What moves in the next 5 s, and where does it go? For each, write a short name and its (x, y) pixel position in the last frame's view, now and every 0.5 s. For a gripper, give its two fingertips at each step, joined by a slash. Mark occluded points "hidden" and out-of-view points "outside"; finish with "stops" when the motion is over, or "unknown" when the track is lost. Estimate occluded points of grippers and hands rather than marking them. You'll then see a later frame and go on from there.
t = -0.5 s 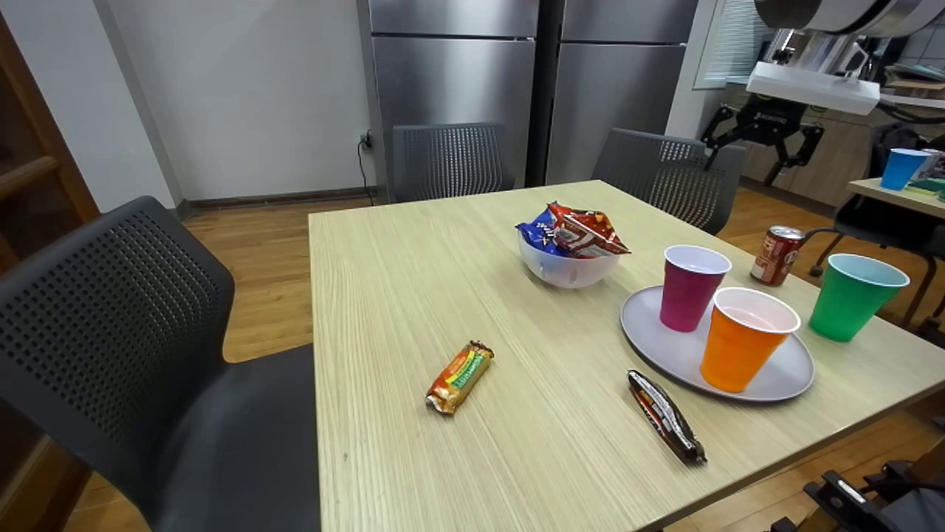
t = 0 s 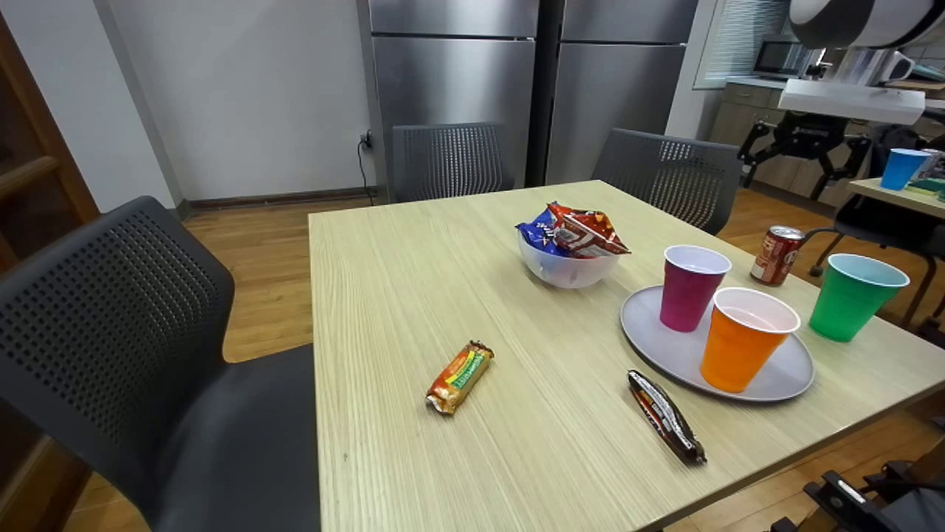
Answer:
green plastic cup: (855, 296) (855, 296) (855, 296) (855, 296) (855, 296) (855, 296) (855, 296) (855, 296) (849, 290) (841, 282) (833, 275)
gripper: (810, 198)/(748, 188) (850, 214)/(782, 203) (891, 234)/(815, 221) (936, 256)/(852, 239) outside/(874, 252) outside/(873, 262) (939, 293)/(858, 269) (918, 303)/(862, 286) (890, 296)/(879, 292) (882, 289)/(878, 287) (869, 275)/(865, 274)

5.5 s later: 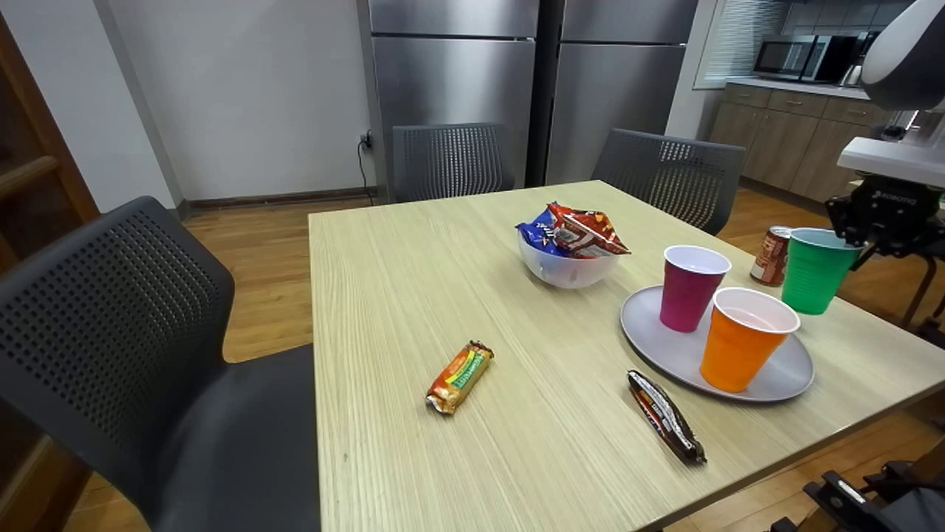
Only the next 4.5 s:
green plastic cup: (818, 269) (797, 276) (788, 285) (780, 295) (771, 304) (769, 309) (784, 312) stops
gripper: (855, 270)/(851, 268) (834, 277)/(829, 276) (813, 284)/(809, 282) (807, 294)/(803, 293) (808, 303)/(804, 302) (808, 307)/(800, 305) (838, 310)/(786, 296) (855, 303)/(779, 283) (857, 274)/(782, 253) (857, 248)/(783, 226)

